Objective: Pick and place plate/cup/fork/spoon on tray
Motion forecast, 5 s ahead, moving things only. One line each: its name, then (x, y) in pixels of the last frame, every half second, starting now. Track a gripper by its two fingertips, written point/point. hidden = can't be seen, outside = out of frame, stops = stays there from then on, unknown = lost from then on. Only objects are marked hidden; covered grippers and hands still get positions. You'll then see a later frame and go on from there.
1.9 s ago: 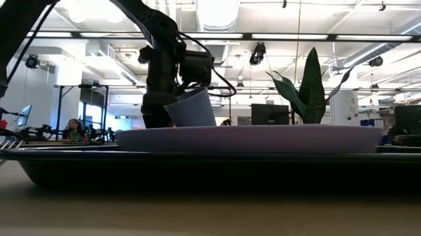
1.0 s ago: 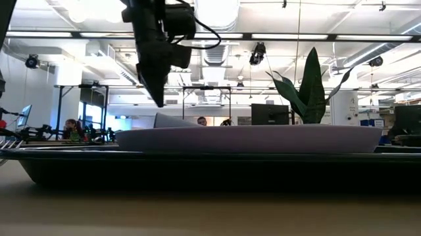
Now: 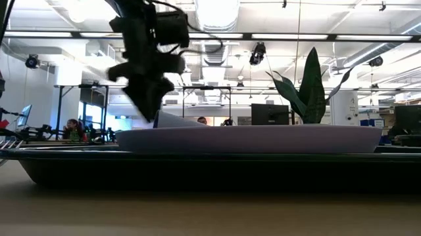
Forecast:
grey-blue plastic cup: (184, 132) (184, 132) (184, 132) (184, 132) (190, 129) (180, 114) (149, 87) (137, 107) (170, 99) (167, 117) (168, 121)
robot's left gripper: (160, 120)/(153, 121) (156, 112)/(148, 114) (154, 106)/(149, 109) (161, 114)/(156, 117) (183, 115)/(180, 120) (174, 93)/(174, 93) (159, 62)/(159, 62) (150, 100)/(150, 100) (178, 86)/(178, 86) (179, 99)/(179, 99) (179, 107)/(179, 107)

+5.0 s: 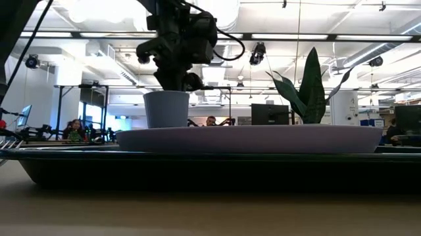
grey-blue plastic cup: (168, 121) (168, 120) (176, 111) (175, 116) (174, 121) stops
robot's left gripper: (179, 107)/(179, 107) (180, 106)/(180, 106) (186, 98)/(186, 98) (183, 101)/(180, 99) (185, 86)/(180, 85) (141, 45)/(141, 40) (66, 81)/(70, 74) (63, 89)/(73, 80) outside/(10, 80) outside outside

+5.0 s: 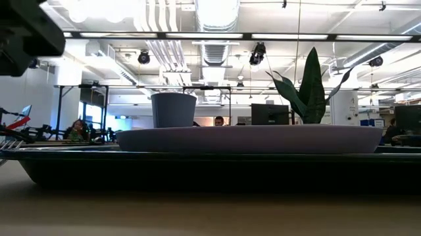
fork with orange handle: (7, 151) (12, 161) (13, 159) (26, 125) (93, 23) (244, 18) (305, 31) (307, 58) (262, 70) (210, 113) (220, 130)
robot's left gripper: outside outside outside outside (142, 25)/(142, 25) outside (321, 17)/(321, 17) (301, 45)/(301, 45) (272, 66)/(272, 66) (233, 107)/(233, 107) (229, 127)/(229, 127)

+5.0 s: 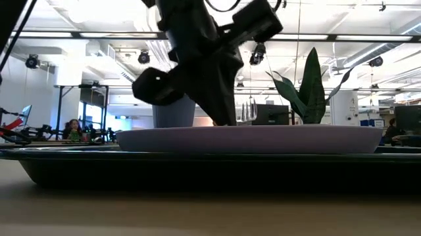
fork with orange handle: (220, 130) (229, 132) hidden hidden hidden hidden hidden hidden hidden hidden hidden
lilac plate: (249, 141) (249, 141) (249, 141) (249, 141) (249, 141) (249, 141) (249, 141) (249, 141) (249, 141) (244, 141) (238, 142)
robot's left gripper: (229, 127)/(229, 127) (238, 135)/(239, 134) (253, 118)/(260, 113) outside outside outside outside outside outside outside outside
robot's right gripper: outside outside outside outside outside (214, 28)/(234, 45) (271, 68)/(303, 72) (259, 131)/(293, 132) (233, 115)/(259, 119) (252, 128)/(281, 129) (235, 154)/(261, 158)

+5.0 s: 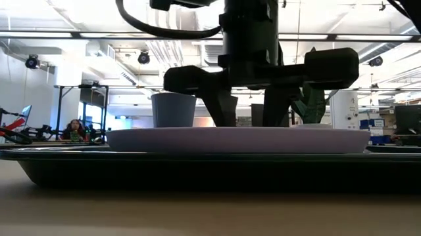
fork with orange handle: hidden hidden hidden (330, 25) (392, 49) (397, 110) (397, 140) (392, 151) hidden hidden hidden
robot's right gripper: (235, 154)/(261, 158) (261, 163)/(262, 163) (262, 79)/(262, 79) (315, 47)/(315, 47) (383, 48)/(383, 48) (378, 114)/(378, 114) (371, 139)/(371, 139) (354, 144)/(354, 144) (351, 151)/(351, 151) (349, 159)/(349, 159) (355, 161)/(355, 161)

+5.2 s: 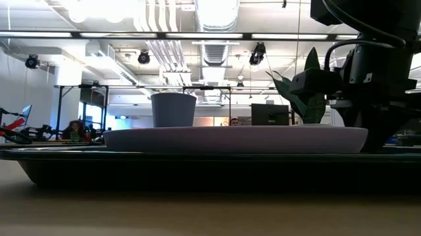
grey-blue plastic cup: (174, 123) (174, 123) (174, 123) (174, 123) (174, 123) (174, 123) (174, 123) (174, 123) (174, 123) (174, 123) (156, 125)
lilac plate: (236, 141) (236, 141) (236, 141) (236, 141) (236, 141) (236, 141) (236, 141) (236, 141) (236, 141) (236, 141) (195, 142)
black tray: (222, 169) (222, 169) (222, 169) (222, 169) (222, 169) (222, 169) (222, 169) (222, 169) (222, 169) (222, 169) (201, 167)
robot's left gripper: outside outside outside outside outside (76, 10)/(76, 8) (112, 61)/(112, 61) (148, 104)/(148, 104) (146, 137)/(146, 137) (151, 148)/(151, 148) (122, 156)/(122, 156)
robot's right gripper: (355, 161)/(355, 161) (348, 158)/(354, 160) (343, 142)/(355, 145) (287, 25)/(291, 30) outside outside outside outside outside stops

